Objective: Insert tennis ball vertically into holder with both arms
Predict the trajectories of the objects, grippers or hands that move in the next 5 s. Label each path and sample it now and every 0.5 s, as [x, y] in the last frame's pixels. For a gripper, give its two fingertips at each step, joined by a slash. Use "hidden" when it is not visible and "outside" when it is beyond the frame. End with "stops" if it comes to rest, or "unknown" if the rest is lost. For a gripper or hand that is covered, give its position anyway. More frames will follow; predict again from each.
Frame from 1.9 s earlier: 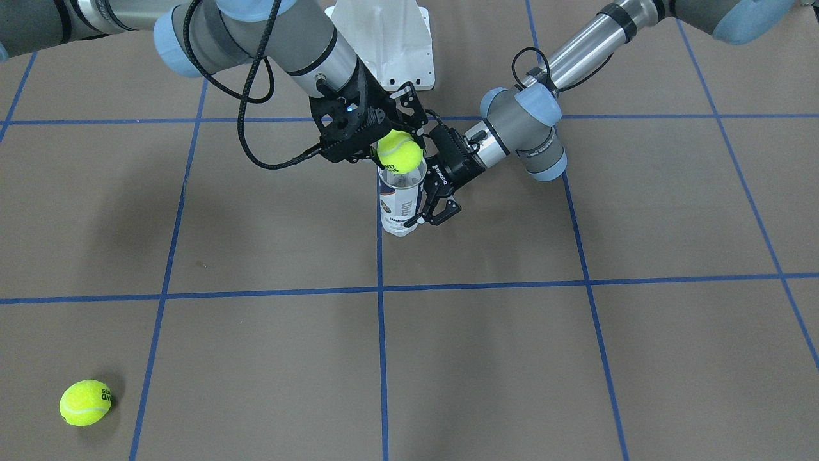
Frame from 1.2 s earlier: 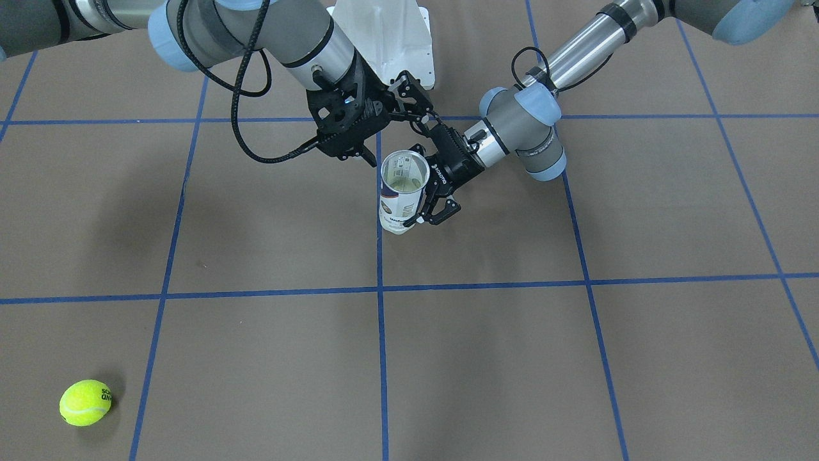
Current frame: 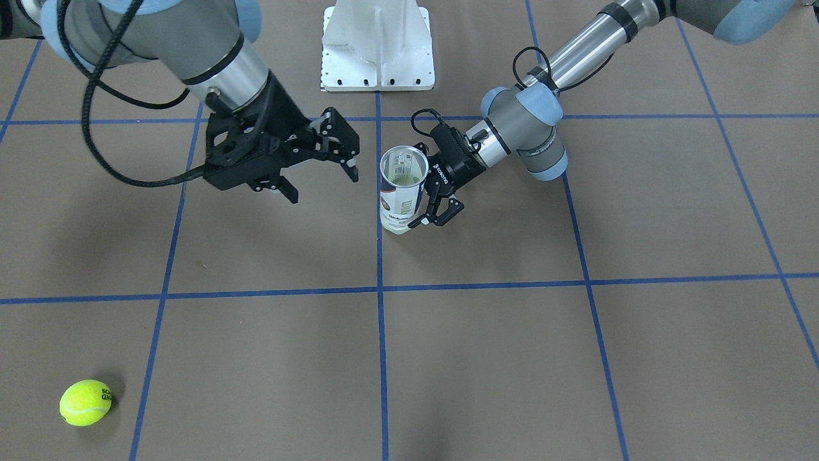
yellow tennis ball: [86, 402] [86, 402] [86, 402] [86, 402] [86, 402] [85, 404] [83, 411] [118, 385] [172, 342] [218, 299] [262, 256]
robot's right gripper: [356, 181]/[301, 201] [220, 296]/[158, 307] [123, 373]/[58, 376] [100, 405]/[36, 412] [104, 398]/[42, 409] [116, 393]/[56, 403] [112, 394]/[68, 402] [114, 412]/[66, 424] [185, 347]/[137, 362] [278, 262]/[234, 276] [302, 233]/[259, 249]

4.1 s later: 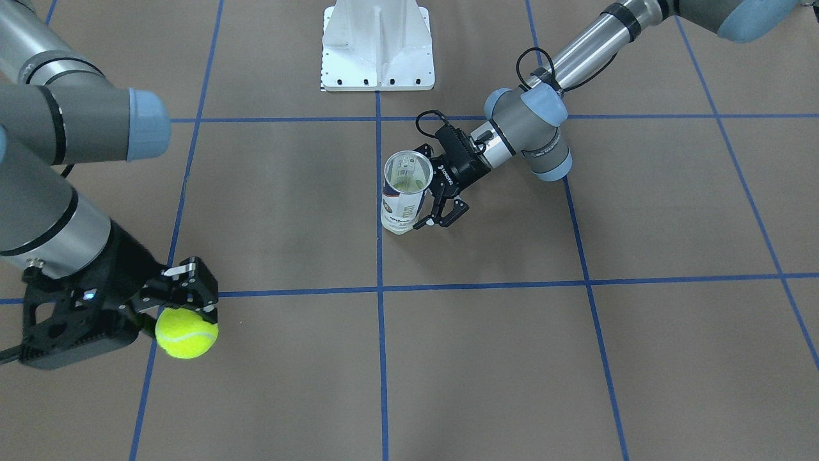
yellow tennis ball: [187, 330] [230, 287] [274, 244] [323, 211] [368, 184] [397, 167] [401, 165] [405, 163] [404, 171] [403, 180] [401, 190]
robot's left gripper: [413, 226]/[392, 189] [414, 225]/[393, 187] [411, 222]/[390, 185] [412, 222]/[391, 185] [413, 222]/[391, 185] [413, 222]/[391, 185] [412, 222]/[391, 184] [412, 222]/[391, 185] [413, 222]/[392, 185] [418, 222]/[397, 185] [440, 209]/[418, 172]
robot's right gripper: [215, 319]/[168, 334] [289, 251]/[245, 266] [306, 229]/[263, 245] [333, 206]/[291, 222] [397, 175]/[356, 190] [420, 158]/[381, 172] [427, 151]/[390, 164] [427, 149]/[389, 163] [429, 131]/[375, 150] [428, 121]/[373, 141] [421, 123]/[367, 142]

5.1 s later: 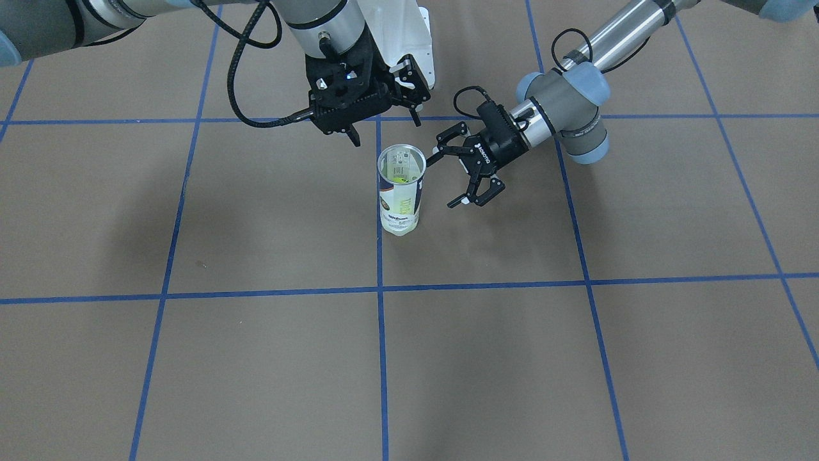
robot's left gripper: [448, 205]/[426, 167] [523, 213]/[495, 174] [620, 244]/[577, 206] [683, 260]/[631, 232] [713, 252]/[664, 227] outside/[771, 220] outside outside outside outside outside
robot's right gripper: [417, 125]/[362, 144] [328, 152]/[272, 165] [169, 205]/[110, 214] [3, 235]/outside outside outside outside outside outside outside outside

